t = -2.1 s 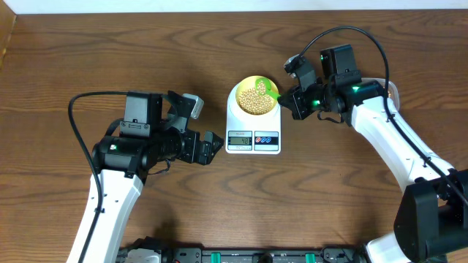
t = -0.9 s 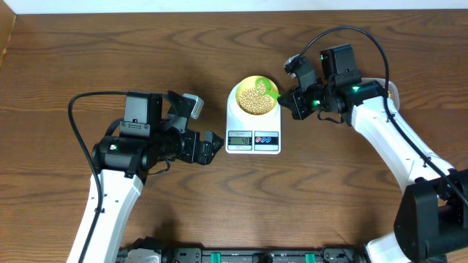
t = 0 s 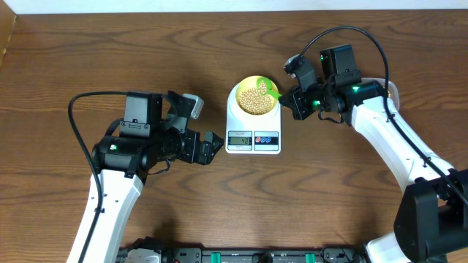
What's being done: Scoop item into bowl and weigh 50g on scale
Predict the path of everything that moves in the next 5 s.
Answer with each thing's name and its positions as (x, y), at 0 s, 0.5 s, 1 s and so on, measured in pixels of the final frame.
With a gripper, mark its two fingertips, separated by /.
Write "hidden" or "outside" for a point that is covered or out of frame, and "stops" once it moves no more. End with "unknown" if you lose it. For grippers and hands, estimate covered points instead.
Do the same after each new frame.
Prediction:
green plastic scoop: (268, 90) (268, 90) (266, 91) (264, 92) (266, 89) (270, 83) (273, 77) (305, 78) (344, 85) (370, 95) (379, 96)
robot's right gripper: (281, 100)/(281, 100) (280, 101)/(280, 101) (276, 104)/(276, 104) (275, 104)/(275, 104) (274, 103)/(274, 103) (276, 102)/(276, 102) (282, 92)/(282, 92) (315, 91)/(315, 91) (354, 99)/(354, 99) (375, 106)/(375, 106) (384, 112)/(384, 112)

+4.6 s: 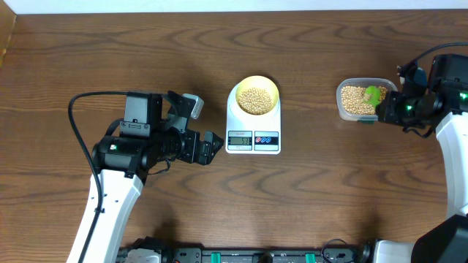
green plastic scoop: (375, 97) (380, 96) (382, 94) (351, 70) (298, 66) (263, 85) (261, 94) (262, 95) (261, 95) (259, 97) (257, 99)
robot's right gripper: (379, 110)/(379, 110) (384, 111)/(384, 111) (382, 109)/(382, 109) (353, 82)/(353, 82) (299, 79)/(299, 79) (274, 96)/(274, 96) (274, 106)/(274, 106) (276, 104)/(276, 104) (269, 109)/(269, 109) (274, 105)/(274, 105) (271, 108)/(271, 108)

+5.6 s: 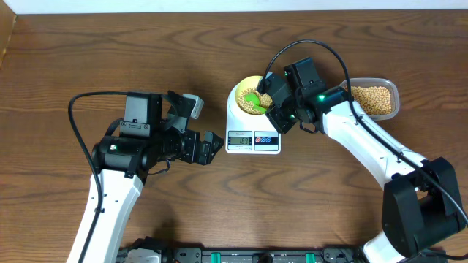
green plastic scoop: (255, 102) (256, 98) (260, 94) (267, 91) (296, 90) (325, 89) (353, 90) (378, 96) (386, 95) (352, 72) (295, 64)
robot's right gripper: (268, 114)/(268, 114) (268, 109)/(268, 109) (272, 106)/(272, 106) (276, 100)/(276, 100) (287, 92)/(287, 92) (325, 88)/(325, 88) (365, 104)/(365, 104) (385, 108)/(385, 108) (389, 110)/(389, 110) (362, 89)/(362, 89) (303, 78)/(303, 78)

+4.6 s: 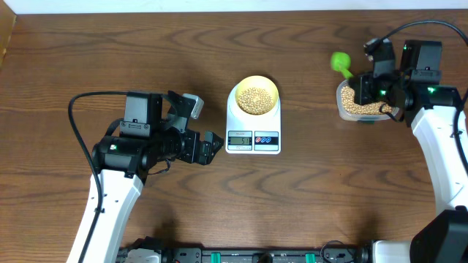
green plastic scoop: (343, 66) (283, 64) (256, 80) (258, 84) (259, 87) (260, 90) (258, 91) (257, 94) (252, 100) (251, 101) (258, 93)
robot's right gripper: (348, 80)/(348, 80) (296, 79)/(296, 79) (270, 92)/(270, 92) (270, 98)/(270, 98) (274, 99)/(274, 99) (268, 103)/(268, 103) (271, 102)/(271, 102) (268, 105)/(268, 105) (264, 111)/(264, 111) (265, 111)/(265, 111) (272, 103)/(272, 103)

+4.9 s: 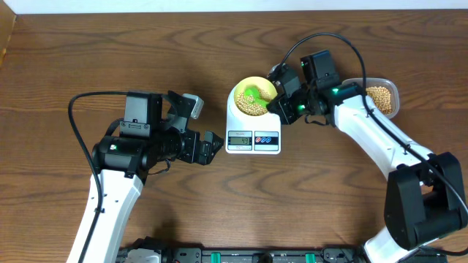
green plastic scoop: (256, 96) (268, 82) (274, 79) (273, 81) (266, 87) (268, 88) (270, 88) (268, 88) (264, 91) stops
robot's right gripper: (270, 106)/(270, 106) (283, 92)/(283, 92) (293, 86)/(293, 86) (289, 93)/(289, 93) (278, 100)/(278, 100) (281, 101)/(281, 101) (283, 100)/(283, 100) (282, 101)/(282, 101) (277, 104)/(277, 104) stops

